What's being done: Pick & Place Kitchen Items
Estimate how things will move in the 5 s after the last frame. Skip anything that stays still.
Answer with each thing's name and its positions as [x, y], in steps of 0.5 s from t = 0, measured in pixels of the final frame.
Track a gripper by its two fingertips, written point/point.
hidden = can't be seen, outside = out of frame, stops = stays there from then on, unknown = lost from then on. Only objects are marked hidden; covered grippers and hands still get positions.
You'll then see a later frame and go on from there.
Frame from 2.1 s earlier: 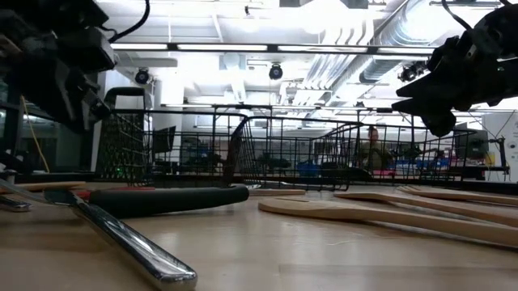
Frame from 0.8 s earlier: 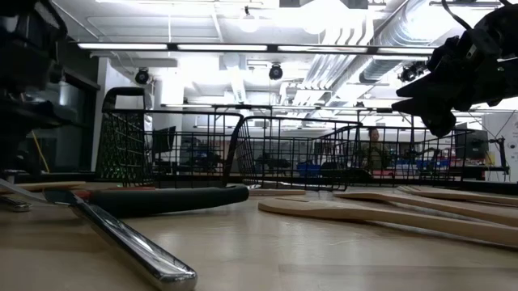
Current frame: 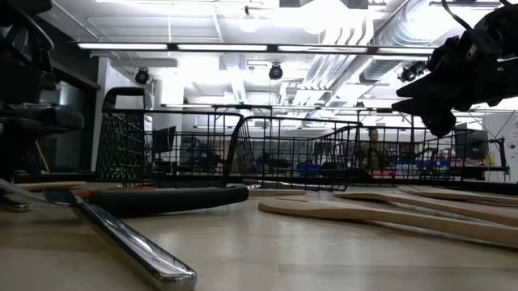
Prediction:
silver metal utensil: [8, 204] [6, 204] [6, 201] [25, 139] [44, 76] [163, 10] [262, 13] [282, 85] [291, 95] [291, 117] [290, 141]
robot's left gripper: [4, 202]/outside outside outside outside [41, 86]/[33, 84] outside [261, 24]/[260, 25] [281, 88]/[281, 90] [286, 100]/[285, 101] [288, 120]/[286, 121] [292, 143]/[291, 144]

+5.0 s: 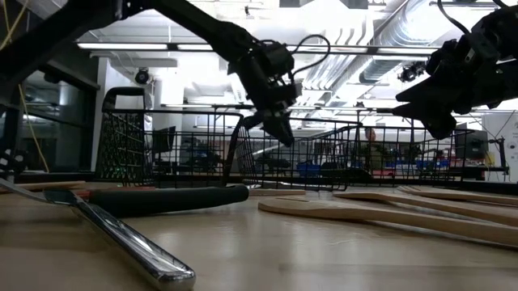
silver metal utensil: [290, 141] [291, 147] [292, 145] [294, 142] [296, 184] stops
robot's left gripper: [292, 143]/[291, 144] [291, 148]/[291, 149] [300, 139]/[300, 140] [295, 143]/[294, 144] [293, 145]/[291, 146] [292, 143]/[290, 146] [272, 102]/[271, 101] [242, 90]/[240, 85] [232, 68]/[230, 63] [180, 120]/[181, 120] [195, 131]/[198, 129]

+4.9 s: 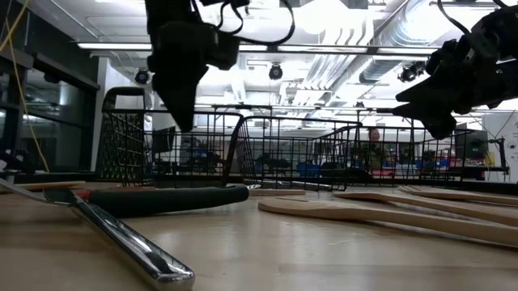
silver metal utensil: [188, 192] [188, 192] [188, 192] [188, 192] [188, 192] [188, 192] [188, 192] [188, 192] [190, 192] [192, 188] [195, 183]
robot's left gripper: [189, 132]/[191, 130] [194, 153]/[200, 151] [202, 159]/[219, 154] [203, 168]/[221, 168] [192, 180]/[208, 184] [193, 198]/[209, 202] [181, 209]/[196, 214] [179, 212]/[186, 215] [180, 213]/[184, 214] [186, 206]/[189, 207] [203, 190]/[206, 191]

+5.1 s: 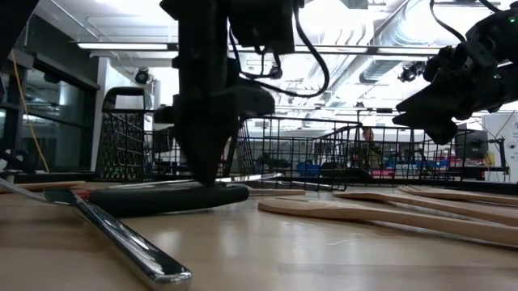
silver metal utensil: [196, 182] [208, 141] [244, 107] [276, 90] [308, 73] [330, 65] [314, 93] [299, 121] [292, 133] [291, 135] [291, 138]
robot's left gripper: [202, 184]/[205, 185] [213, 141]/[216, 140] [257, 108]/[259, 106] [304, 65]/[305, 64] [312, 58]/[311, 59] [299, 80]/[298, 82] [293, 110]/[292, 112] [286, 128]/[285, 130] [279, 137]/[277, 139] [280, 141]/[278, 142] [285, 137]/[283, 139]

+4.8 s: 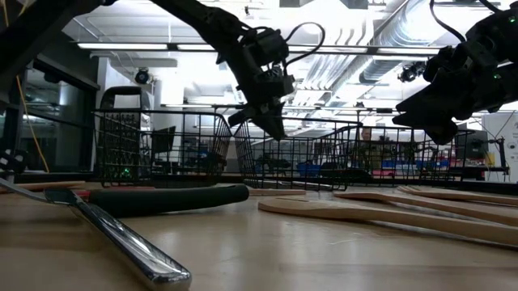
silver metal utensil: [291, 135] [292, 142] [293, 149] [293, 154] [292, 159] [282, 173] [278, 179] stops
black wire basket: [296, 154] [296, 154] [295, 154] [291, 154] [287, 154] stops
robot's left gripper: [282, 140]/[280, 141] [287, 133]/[286, 134] [288, 153]/[286, 154] [285, 157]/[283, 158] [286, 157]/[283, 158] [286, 156]/[281, 159] [292, 141]/[288, 145] [298, 101]/[295, 105] [260, 109]/[258, 110] [252, 97]/[249, 98] [230, 78]/[222, 78]

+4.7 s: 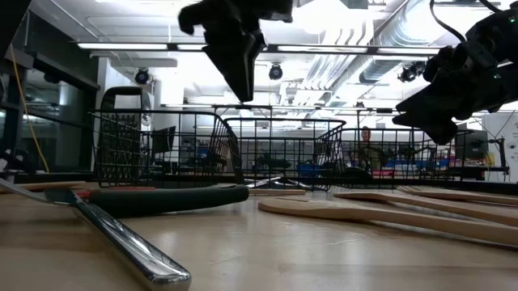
silver table knife: [121, 236] [121, 236] [121, 236] [121, 236] [121, 236] [121, 236] [121, 236] [121, 236] [117, 230] [152, 176] [252, 107]
robot's left gripper: [247, 99]/[243, 100] [210, 68]/[196, 67] [139, 128]/[64, 130] [136, 170]/[51, 179] [129, 195]/[38, 206] [128, 207]/[54, 214] [121, 224]/[64, 232] [113, 225]/[70, 232] [90, 229]/[74, 231] [103, 180]/[87, 180] [224, 127]/[215, 128]

